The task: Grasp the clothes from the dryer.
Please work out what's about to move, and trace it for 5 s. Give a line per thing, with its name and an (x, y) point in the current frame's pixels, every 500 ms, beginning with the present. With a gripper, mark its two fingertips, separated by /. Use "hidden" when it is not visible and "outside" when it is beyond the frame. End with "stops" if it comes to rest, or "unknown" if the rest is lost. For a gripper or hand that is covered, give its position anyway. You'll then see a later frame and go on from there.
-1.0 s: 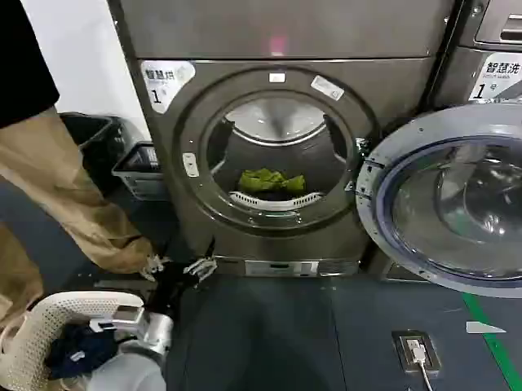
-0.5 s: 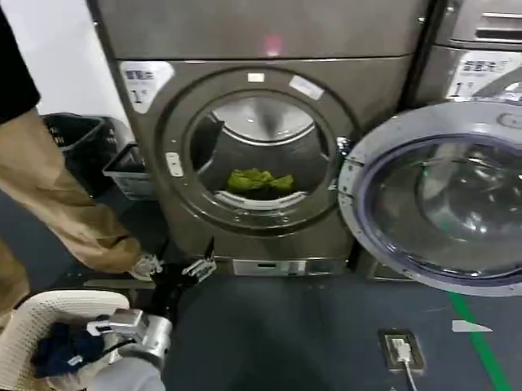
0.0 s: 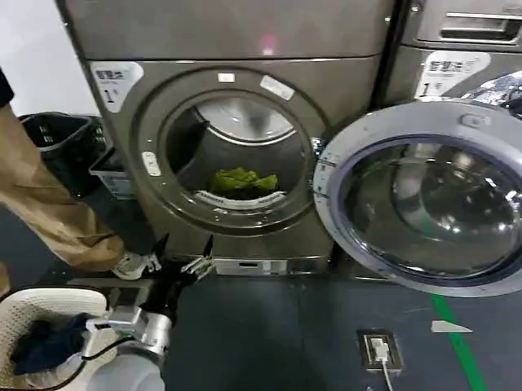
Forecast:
yellow-green cloth: (242, 182) (235, 184) (228, 188) (225, 199) (226, 207) (226, 207) (226, 207) (226, 207) (226, 207) (229, 207) (237, 203)
left gripper: (168, 233)/(212, 234) (168, 233)/(213, 235) (169, 233)/(213, 235) (169, 230)/(212, 231) (164, 226)/(209, 228) (188, 182)/(225, 182) (211, 152)/(242, 152) (225, 186)/(243, 197) (227, 206)/(223, 224) (227, 211)/(226, 221) (236, 202)/(237, 207)

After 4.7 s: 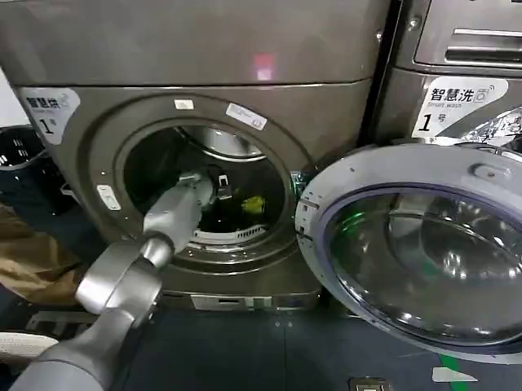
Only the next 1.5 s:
yellow-green cloth: (231, 208) (241, 200) (243, 184) (233, 161)
left gripper: (228, 213)/(227, 219) (241, 195)/(243, 199) (240, 168)/(245, 170) (223, 136)/(228, 136)

